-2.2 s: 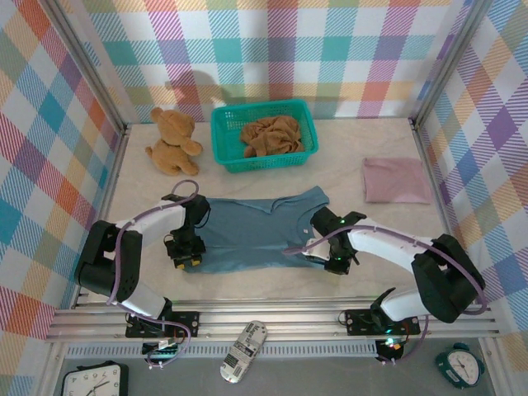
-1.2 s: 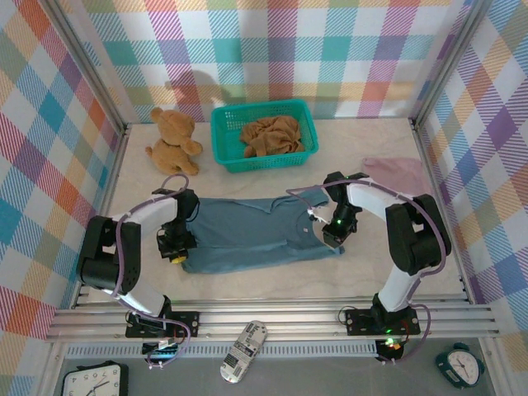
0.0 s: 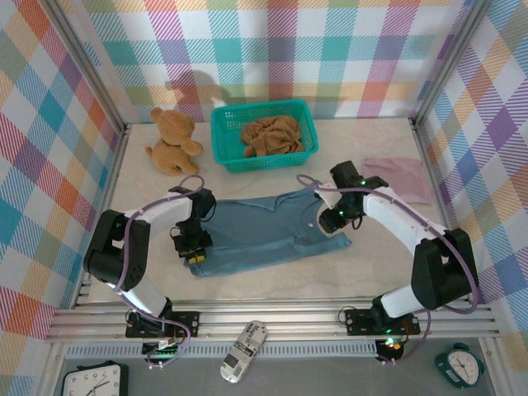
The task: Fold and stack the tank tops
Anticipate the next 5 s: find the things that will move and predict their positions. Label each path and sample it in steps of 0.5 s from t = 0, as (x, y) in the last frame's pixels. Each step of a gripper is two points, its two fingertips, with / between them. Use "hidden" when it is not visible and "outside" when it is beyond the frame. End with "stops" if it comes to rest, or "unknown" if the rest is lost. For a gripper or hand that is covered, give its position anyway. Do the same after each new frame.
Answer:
blue tank top: (259, 232) (261, 234) (270, 243) (272, 244) (272, 244) (272, 243) (273, 242) (274, 244) stops
robot's left gripper: (195, 261)/(197, 261) (182, 270)/(193, 267) (172, 218)/(187, 214) (193, 205)/(204, 204) (201, 203)/(207, 202) (209, 202)/(209, 202) (208, 196)/(208, 196) (210, 197)/(210, 197) (210, 226)/(210, 226) (201, 237)/(202, 237) (198, 237)/(208, 234)
robot's right gripper: (325, 226)/(335, 219) (286, 250)/(295, 245) (300, 263)/(313, 259) (289, 219)/(303, 219) (285, 217)/(295, 218) (285, 214)/(288, 214) (293, 204)/(295, 204) (299, 216)/(300, 217) (302, 235)/(304, 236) (303, 234)/(310, 237) (338, 197)/(348, 202)

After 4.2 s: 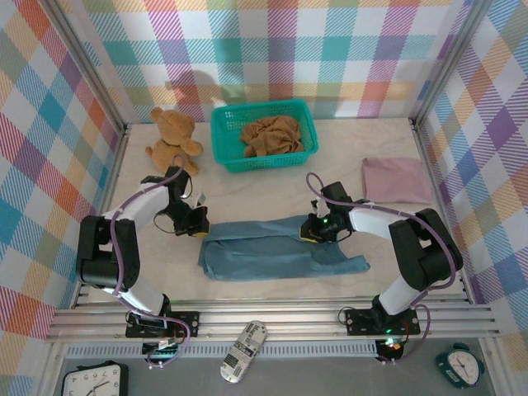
blue tank top: (276, 247) (277, 247) (277, 247) (277, 247) (278, 247) (279, 247) (280, 247) (280, 247) (277, 246) (272, 242) (276, 234)
robot's left gripper: (207, 234)/(207, 234) (199, 240)/(203, 239) (208, 233)/(220, 230) (214, 236)/(226, 232) (213, 238)/(224, 236) (210, 241)/(218, 239) (208, 234)/(215, 232) (220, 222)/(225, 220) (220, 227)/(224, 226) (207, 236)/(212, 235) (198, 242)/(210, 238)
robot's right gripper: (301, 236)/(303, 237) (318, 216)/(327, 220) (339, 194)/(349, 199) (342, 204)/(346, 206) (346, 202)/(346, 202) (351, 223)/(351, 224) (351, 224)/(357, 229) (348, 204)/(352, 208) (342, 219)/(345, 221) (325, 197)/(328, 198) (317, 179)/(324, 180)

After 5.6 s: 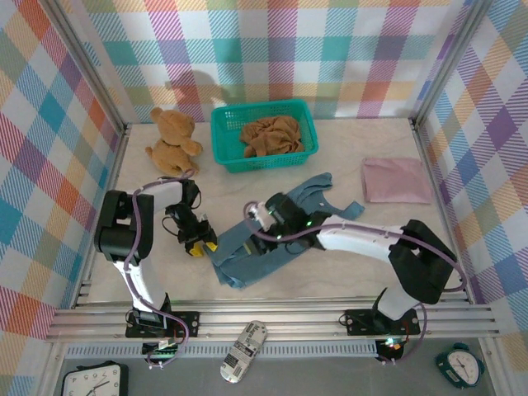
blue tank top: (278, 233) (278, 233) (276, 236) (290, 223) (298, 218) (303, 217) (306, 217) (306, 217) (306, 217) (302, 217) (279, 219)
robot's left gripper: (203, 255)/(213, 250) (206, 255)/(212, 252) (212, 250)/(212, 250) (226, 224)/(226, 224) (251, 205)/(251, 205) (268, 198)/(270, 197) (272, 187)/(280, 185) (250, 213)/(261, 212) (248, 216)/(259, 215) (257, 214)/(260, 214) (228, 215)/(228, 215)
robot's right gripper: (248, 244)/(260, 234) (223, 284)/(234, 269) (232, 280)/(234, 277) (255, 251)/(256, 250) (281, 236)/(283, 236) (299, 229)/(301, 229) (310, 226)/(317, 229) (317, 221)/(327, 222) (277, 254)/(289, 244) (280, 254)/(285, 247) (260, 259)/(261, 258)

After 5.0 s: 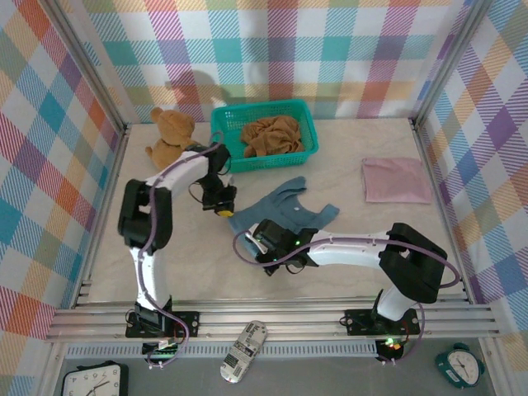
blue tank top: (279, 219) (261, 225) (263, 222) (270, 219) (244, 235) (245, 236) (247, 231) (247, 230) (248, 230) (251, 231) (254, 232)
robot's left gripper: (229, 215)/(229, 215) (204, 214)/(204, 214) (234, 193)/(234, 193) (242, 186)/(242, 186) (202, 198)/(203, 198) (234, 195)/(234, 195) (244, 193)/(246, 192) (235, 190)/(245, 189) (228, 210)/(236, 208) (223, 227)/(231, 225) (218, 224)/(230, 220)
robot's right gripper: (261, 259)/(262, 258) (231, 258)/(232, 257) (261, 239)/(262, 239) (257, 233)/(258, 233) (224, 252)/(225, 251) (267, 245)/(268, 246) (281, 240)/(285, 241) (278, 228)/(285, 228) (257, 252)/(265, 250) (282, 240)/(292, 238) (280, 234)/(296, 234)

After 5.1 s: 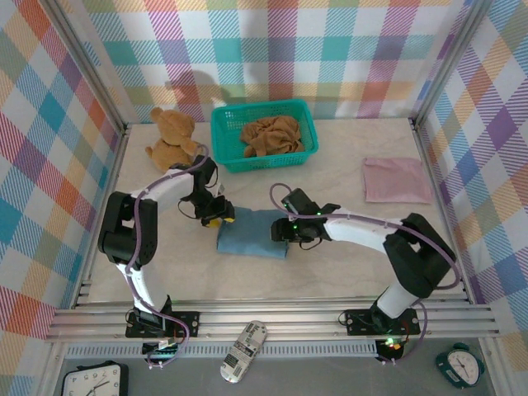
blue tank top: (254, 233) (255, 232) (278, 219) (317, 198) (355, 181) (383, 178) (387, 181) (389, 183) (394, 185) stops
robot's left gripper: (220, 225)/(232, 221) (223, 232)/(232, 230) (237, 229)/(237, 229) (288, 200)/(288, 200) (329, 182)/(329, 182) (357, 179)/(357, 179) (358, 183)/(360, 183) (348, 175)/(357, 173) (334, 174)/(344, 173) (321, 163)/(334, 164) (283, 177)/(297, 178)
robot's right gripper: (276, 234)/(292, 235) (273, 234)/(286, 233) (284, 230)/(285, 230) (331, 195)/(333, 195) (371, 171)/(373, 170) (400, 171)/(402, 170) (409, 175)/(411, 175) (412, 181)/(415, 181) (418, 182)/(432, 184) (381, 160)/(400, 159) (355, 187)/(373, 181)

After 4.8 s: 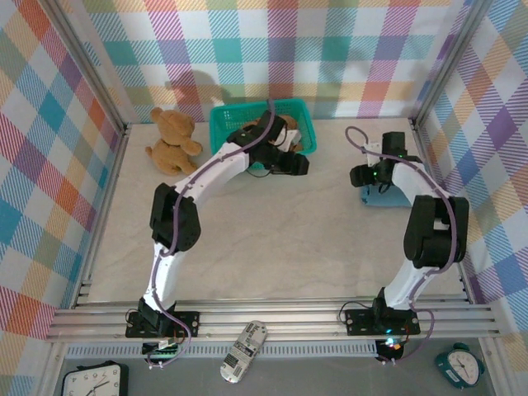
folded pink tank top: (397, 181) (397, 181) (399, 180) (401, 180) (400, 180) (399, 181) (399, 181) (403, 178) stops
robot's left gripper: (293, 171)/(307, 172) (279, 182)/(293, 183) (277, 184)/(291, 184) (276, 186)/(290, 186) (274, 189)/(289, 189) (274, 189)/(288, 189) (267, 183)/(282, 184) (251, 157)/(267, 158) (248, 148)/(264, 149) (247, 138)/(261, 138) (262, 142)/(262, 142)
robot's right gripper: (356, 178)/(375, 175) (358, 192)/(371, 186) (373, 179)/(375, 179) (381, 167)/(383, 166) (359, 185)/(369, 177) (405, 174)/(424, 174) (411, 186)/(427, 190) (427, 180)/(429, 180) (420, 186)/(434, 187) (410, 164)/(434, 166) (364, 161)/(386, 160)

